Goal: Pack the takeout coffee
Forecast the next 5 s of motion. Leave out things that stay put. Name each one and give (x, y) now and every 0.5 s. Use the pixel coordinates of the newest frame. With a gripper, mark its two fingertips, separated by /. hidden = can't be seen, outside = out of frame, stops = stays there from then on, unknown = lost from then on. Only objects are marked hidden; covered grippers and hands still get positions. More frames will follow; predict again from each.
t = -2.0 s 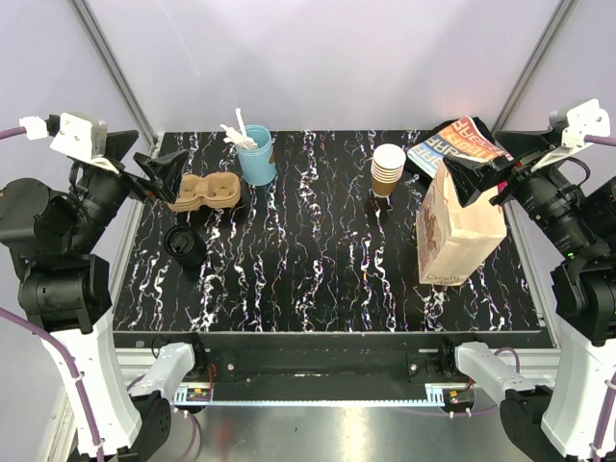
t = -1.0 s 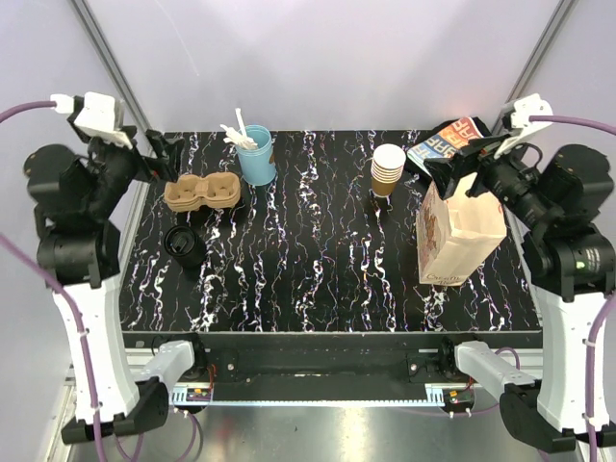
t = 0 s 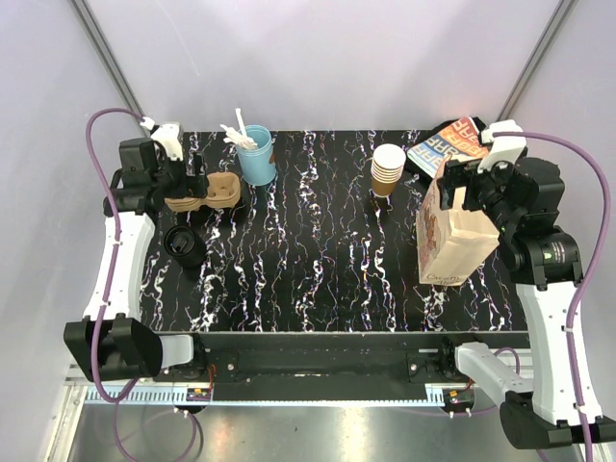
robot's left gripper: (173, 180)/(207, 182) (172, 187)/(206, 188) (180, 198)/(210, 199) (185, 188)/(212, 188) (189, 185)/(212, 185) (194, 189)/(210, 190) (197, 189)/(208, 189) (195, 186)/(207, 186) (192, 180)/(203, 180) (194, 185)/(205, 185) (193, 186)/(207, 186)
robot's right gripper: (441, 180)/(482, 171) (440, 199)/(478, 188) (434, 207)/(469, 189) (428, 211)/(460, 192) (428, 211)/(459, 193) (427, 211)/(458, 193) (427, 212)/(457, 194) stops

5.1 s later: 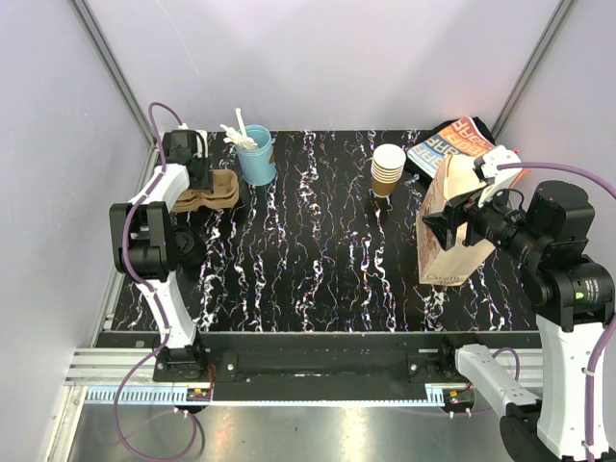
brown pulp cup carrier: (200, 187) (200, 186) (192, 163) (217, 170) (317, 221) (343, 260) stops
robot's left gripper: (194, 186)/(207, 186) (194, 185)/(205, 186) (179, 160)/(192, 161) (212, 159)/(225, 165) (321, 223)/(325, 236) (344, 254)/(344, 266) (348, 246)/(349, 271) (300, 197)/(314, 230) (220, 189)/(250, 212) (204, 199)/(235, 215) (204, 199)/(235, 215)
robot's right gripper: (424, 215)/(454, 197) (424, 215)/(453, 198) (426, 211)/(456, 192) (433, 202)/(465, 183) (438, 206)/(474, 181) (437, 232)/(470, 203) (426, 248)/(456, 214) (415, 230)/(437, 194) (366, 240)/(374, 206) (352, 266)/(355, 241) (346, 274)/(346, 250)

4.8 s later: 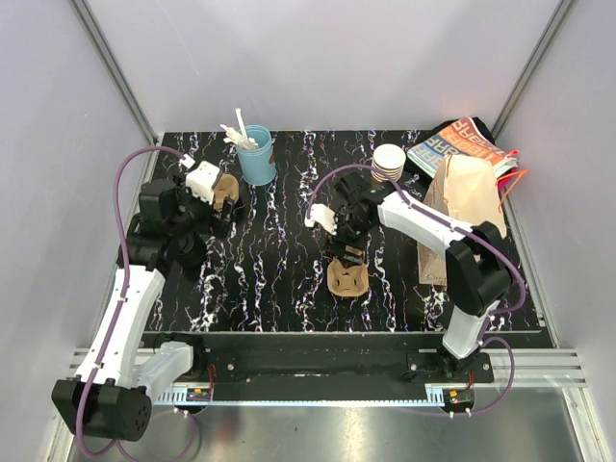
brown pulp cup carrier: (346, 260) (346, 260) (346, 260) (345, 252) (342, 231) (388, 168) (492, 130) (563, 150) (571, 156) (566, 155) (542, 147)
paper bag with orange handles: (459, 221) (459, 221) (459, 221) (459, 221) (459, 221) (459, 221) (459, 221) (459, 221) (459, 221) (458, 221) (436, 220)
robot's left gripper: (203, 199)/(234, 215) (203, 199)/(234, 214) (204, 201)/(234, 216) (205, 202)/(235, 217) (209, 203)/(238, 218) (261, 186)/(283, 214) (355, 182)/(371, 211) (411, 172)/(431, 199) (425, 164)/(445, 186) (434, 172)/(435, 172) (405, 169)/(406, 170)
robot's right gripper: (345, 267)/(347, 243) (348, 277)/(348, 254) (348, 274)/(347, 254) (346, 268)/(346, 257) (341, 234)/(342, 222) (383, 170)/(391, 155) (484, 127)/(504, 116) (560, 141)/(587, 136) (560, 146)/(585, 142) (555, 146)/(580, 142) (529, 145)/(551, 138)

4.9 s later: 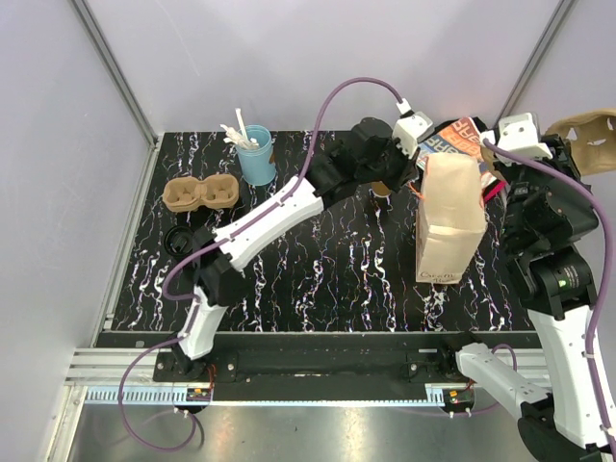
brown pulp cup carrier: (554, 147) (511, 145) (466, 143) (420, 136) (392, 130) (369, 143) (357, 172) (350, 192) (346, 204) (341, 215) (340, 224)
paper bag with orange handles: (449, 218) (404, 223) (360, 228) (353, 220) (346, 218) (346, 218) (346, 218) (346, 218) (342, 223) (337, 230) (333, 236)
robot's left gripper: (417, 172)/(417, 173) (389, 168)/(389, 169) (351, 179)/(351, 180) (329, 163)/(330, 165) (320, 152)/(321, 153) (320, 151)/(322, 153) (312, 156)/(314, 157) (307, 155)/(309, 157) (303, 159)/(306, 160) (299, 163)/(301, 165) (295, 163)/(298, 165)
robot's right gripper: (540, 144)/(564, 138) (499, 142)/(520, 133) (451, 148)/(468, 136) (403, 147)/(415, 133) (381, 134)/(392, 119) (364, 150)/(373, 136) (351, 180)/(357, 165) (350, 205)/(353, 190) (342, 214)/(345, 200) (337, 226)/(340, 212) (336, 237)/(339, 223)

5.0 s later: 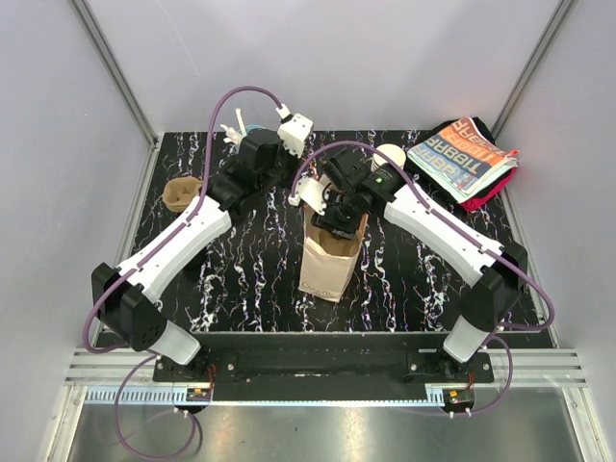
brown pulp cup carrier: (340, 224) (339, 230) (337, 237) (332, 246) (330, 249) (329, 250) (329, 250) (329, 250) (326, 248) (323, 246) (323, 243)
paper bag with orange handles: (333, 237) (331, 239) (330, 240) (328, 238) (328, 237) (328, 236) (328, 236) (328, 236) (325, 233) (321, 231) (321, 227)
robot's right gripper: (336, 237)/(339, 223) (333, 246)/(336, 234) (333, 246)/(336, 234) (332, 252)/(339, 224) (328, 241)/(336, 209) (332, 232)/(340, 197) (333, 234)/(342, 198) (335, 217)/(345, 177) (367, 230)/(375, 185) (357, 209)/(369, 171) (360, 183)/(362, 179)

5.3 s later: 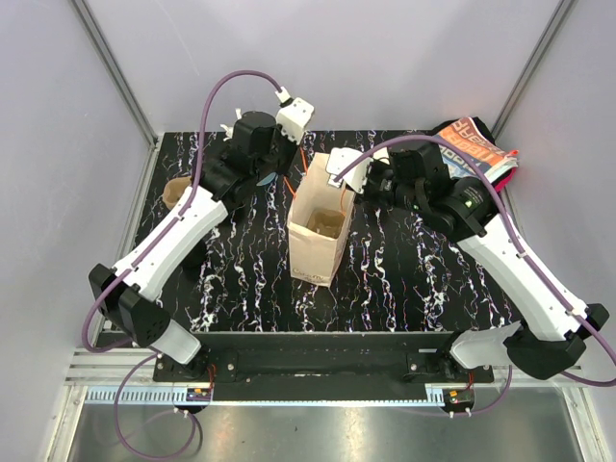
brown pulp cup carrier: (323, 237) (324, 235) (341, 243) (363, 242) (417, 247) (430, 248) (436, 236) stops
paper bag with orange handles: (321, 219) (321, 219) (340, 226) (370, 228) (422, 233) (435, 236) (441, 226) (440, 220) stops
robot's left gripper: (296, 150)/(296, 150) (303, 147)/(303, 147) (312, 153)/(312, 153) (362, 157)/(362, 157) (409, 162)/(409, 162) (426, 152)/(427, 153) (434, 145)/(444, 158) (410, 131)/(434, 162) (300, 108)/(336, 133) (257, 146)/(288, 167) (252, 152)/(284, 172)
robot's right gripper: (359, 181)/(359, 181) (359, 180)/(359, 180) (382, 189)/(382, 189) (424, 195)/(424, 195) (470, 201)/(470, 201) (489, 198)/(489, 198) (487, 202)/(522, 180) (478, 185)/(528, 159) (418, 140)/(459, 112) (342, 156)/(370, 128) (345, 172)/(370, 151)

